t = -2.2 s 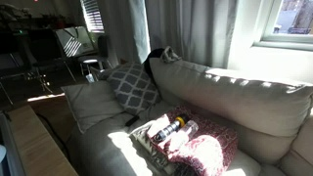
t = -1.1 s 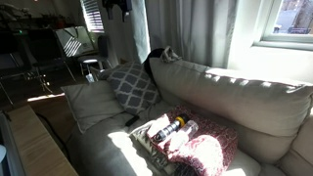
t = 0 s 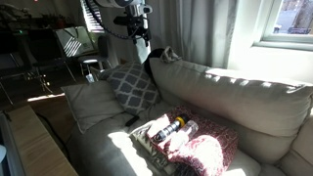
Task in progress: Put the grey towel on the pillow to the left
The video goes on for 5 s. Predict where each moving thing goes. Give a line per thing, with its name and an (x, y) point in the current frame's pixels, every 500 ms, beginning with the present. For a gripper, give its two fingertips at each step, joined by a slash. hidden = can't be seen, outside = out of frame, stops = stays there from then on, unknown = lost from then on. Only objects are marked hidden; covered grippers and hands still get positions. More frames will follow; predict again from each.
grey striped towel: (169, 55) (169, 55) (169, 55) (169, 55) (169, 55) (169, 55) (170, 56) (171, 54) (173, 46) (174, 37) (160, 34)
gripper: (147, 46)/(136, 44) (150, 55)/(141, 51) (155, 56)/(147, 52) (158, 56)/(150, 52) (166, 52)/(156, 50) (168, 53)/(160, 53) (166, 55)/(164, 55) (168, 51)/(168, 51) (173, 34)/(172, 34) (174, 22)/(174, 22) (160, 18)/(159, 18)

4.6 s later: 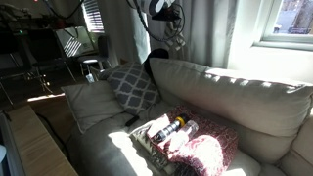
grey striped towel: (175, 35) (157, 33) (145, 38) (131, 43) (116, 48) (103, 52) (81, 58) (70, 68) (71, 70) (72, 72) (74, 75)
gripper: (173, 21)/(172, 21) (156, 19)/(156, 19) (143, 24)/(143, 24) (136, 27)/(136, 27) (108, 35)/(108, 34) (100, 36)/(99, 36) (78, 42)/(78, 42) (66, 53)/(65, 52) (63, 55)/(63, 54) (66, 52)/(66, 52) (70, 64)/(70, 64)

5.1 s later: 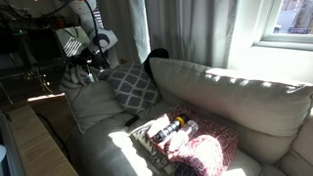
grey striped towel: (75, 78) (77, 81) (75, 76) (83, 72) (90, 70) (91, 71) (89, 76) (88, 81) (88, 85) (88, 88) (88, 88)
gripper: (70, 68)/(70, 68) (73, 77)/(73, 77) (71, 66)/(70, 66) (79, 62)/(79, 62) (85, 58)/(85, 58) (84, 62)/(84, 62) (84, 75)/(84, 75) (85, 82)/(85, 82) (92, 76)/(85, 74) (101, 63)/(88, 60) (107, 47)/(93, 43)

